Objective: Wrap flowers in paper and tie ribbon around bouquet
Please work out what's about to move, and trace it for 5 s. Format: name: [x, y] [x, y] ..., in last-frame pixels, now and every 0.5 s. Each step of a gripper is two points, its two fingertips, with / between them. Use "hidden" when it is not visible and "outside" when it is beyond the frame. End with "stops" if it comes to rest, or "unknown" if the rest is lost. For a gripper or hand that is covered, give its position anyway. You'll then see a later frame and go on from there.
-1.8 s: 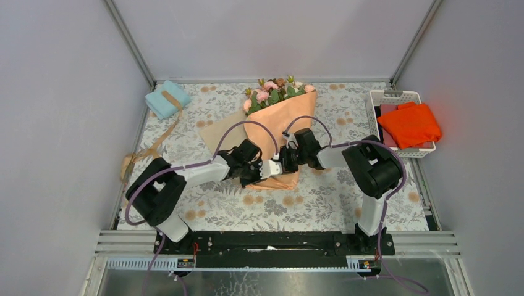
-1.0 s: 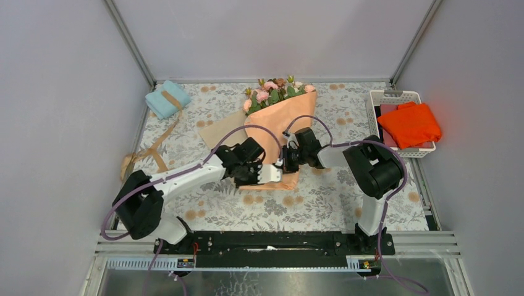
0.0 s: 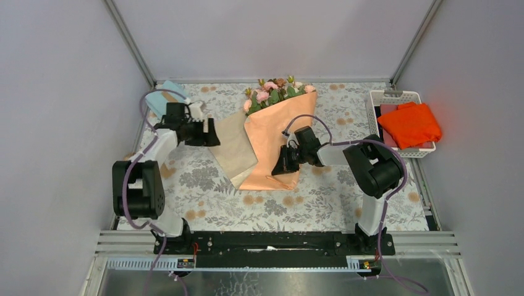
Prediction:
peach wrapping paper: [266, 141] [266, 141] [271, 141] [285, 140] [288, 138] [292, 139] [286, 139] stops
pink flower bunch: [278, 98] [278, 98] [279, 97] [286, 94] [289, 94] stops
robot's left gripper: [205, 142]/[221, 143] [205, 131]/[218, 123] [228, 130]/[228, 130] [286, 111]/[286, 111] [292, 122]/[292, 122] [290, 133]/[290, 133] [295, 127]/[295, 127] [293, 138]/[293, 138] [293, 137]/[293, 137] [292, 134]/[294, 134] [275, 117]/[290, 131]
robot's right gripper: [273, 173]/[273, 173] [273, 173]/[273, 173] [273, 174]/[273, 174] [272, 173]/[272, 173] [277, 171]/[277, 171] [310, 154]/[318, 157] [298, 151]/[298, 151] [296, 153]/[300, 154] [294, 134]/[306, 138] [293, 147]/[294, 147] [294, 146]/[294, 146]

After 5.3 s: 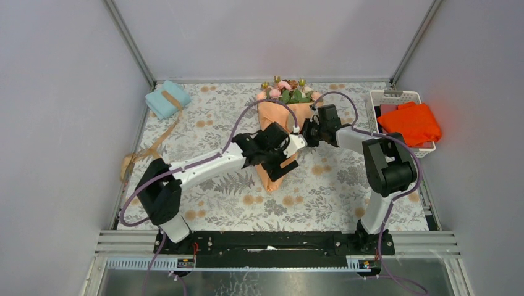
robot's left gripper: [269, 154]/[280, 173] [266, 148]/[276, 168] [271, 174]/[271, 174] [277, 190]/[274, 206] [282, 156]/[283, 158] [284, 177]/[284, 181] [285, 176]/[285, 181] [285, 176]/[285, 181] [278, 161]/[280, 176] [154, 144]/[175, 144] [146, 154]/[160, 144]
robot's right gripper: [293, 144]/[293, 144] [294, 142]/[294, 142] [291, 142]/[291, 142] [294, 138]/[294, 138] [296, 139]/[296, 139] [298, 142]/[300, 142] [296, 141]/[312, 148] [294, 144]/[295, 145] stops

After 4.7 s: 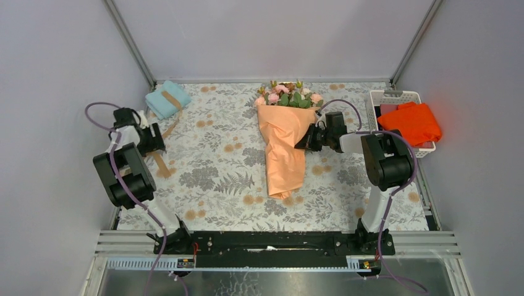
peach wrapping paper: [286, 145] [287, 146] [287, 146] [287, 143] [287, 141] [287, 135] [285, 133] [278, 140] [271, 149] [269, 155] [269, 155]
pink flower bunch: [288, 101] [288, 101] [288, 101] [287, 99] [287, 96] [287, 93] [287, 93] [289, 96] [282, 103] [279, 107] [279, 108]
tan ribbon: [154, 147] [154, 147] [158, 146] [177, 142] [195, 142] [208, 162] [244, 155] [253, 156] [256, 160] [258, 162] [264, 164]
robot's left gripper: [146, 154]/[164, 148] [149, 153]/[160, 143] [160, 150]/[160, 150] [241, 135]/[241, 135] [244, 189]/[244, 189] [283, 214]/[283, 214] [323, 176]/[321, 192] [300, 142]/[303, 165] [192, 127]/[210, 121] [207, 129]/[211, 128] [219, 129]/[219, 129]
robot's right gripper: [295, 147]/[295, 147] [296, 147]/[296, 147] [296, 147]/[296, 147] [296, 143]/[296, 143] [297, 138]/[297, 138] [296, 132]/[296, 132] [296, 131]/[296, 131] [288, 135]/[288, 135] [281, 147]/[281, 147] [280, 153]/[280, 153] [280, 154]/[280, 154]

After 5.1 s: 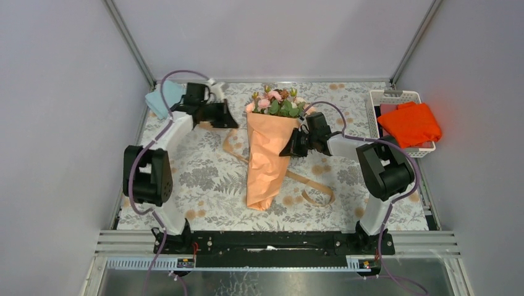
tan ribbon: [265, 165] [282, 169] [282, 169] [282, 169] [286, 166] [288, 160] [280, 158] [272, 156] stops
robot's left gripper: [238, 126]/[238, 126] [283, 159]/[283, 159] [279, 163]/[279, 163] [280, 163]/[280, 163] [279, 162]/[279, 162] [279, 161]/[279, 161] [280, 160]/[280, 160] [270, 150]/[270, 150] [276, 150]/[276, 150] [283, 152]/[283, 152] [278, 134]/[278, 134]
robot's right gripper: [280, 155]/[280, 155] [282, 160]/[284, 161] [291, 153]/[302, 153] [308, 208]/[316, 193] [323, 176]/[323, 176] [371, 106]/[371, 106] [290, 107]/[290, 107] [274, 138]/[274, 138] [264, 132]/[264, 132] [270, 125]/[275, 125] [283, 139]/[288, 140]

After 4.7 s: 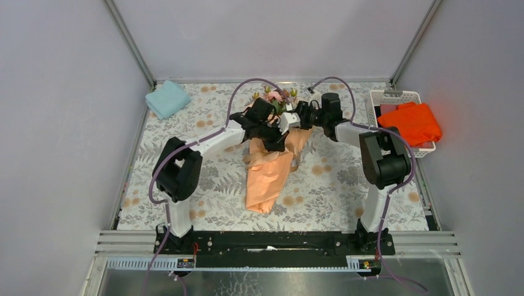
robot's left gripper: [283, 149]/[283, 149] [278, 133]/[278, 133] [281, 120]/[281, 120] [280, 121]/[280, 121] [280, 126]/[280, 126] [281, 127]/[281, 127] [275, 134]/[275, 134] [267, 139]/[271, 152] [268, 143]/[266, 161] [262, 150]/[260, 159] [266, 143]/[266, 143]
robot's right gripper: [282, 123]/[286, 124] [284, 144]/[288, 144] [282, 148]/[285, 148] [280, 150]/[284, 150] [272, 132]/[276, 130] [273, 126]/[273, 126] [303, 109]/[303, 109] [293, 133]/[293, 133] [287, 137]/[290, 136] [282, 139]/[284, 139] [279, 158]/[279, 158]

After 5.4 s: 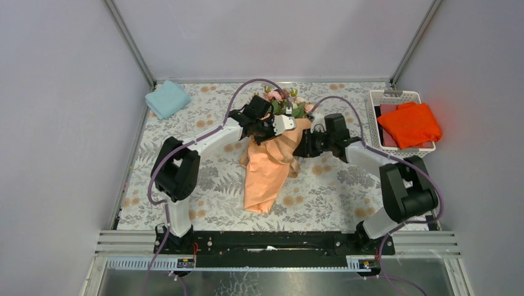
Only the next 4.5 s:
peach wrapping paper: [273, 159] [273, 158] [273, 158] [273, 158] [273, 157] [273, 157] [273, 157] [273, 155] [274, 154] [279, 147]
robot's left gripper: [269, 139]/[269, 139] [268, 141]/[268, 141] [270, 145]/[270, 145] [270, 145]/[271, 146] [244, 121]/[249, 132] [242, 132]/[245, 146] [249, 139]/[249, 139] [233, 129]/[233, 129] [218, 135]/[218, 135] [200, 141]/[200, 141]
robot's right gripper: [293, 154]/[295, 153] [277, 172]/[281, 166] [273, 165]/[276, 155] [275, 163]/[275, 162] [277, 165]/[277, 165] [277, 166]/[277, 166] [277, 167]/[277, 167] [278, 170]/[278, 170] [306, 161]/[306, 161] [337, 155]/[337, 155]

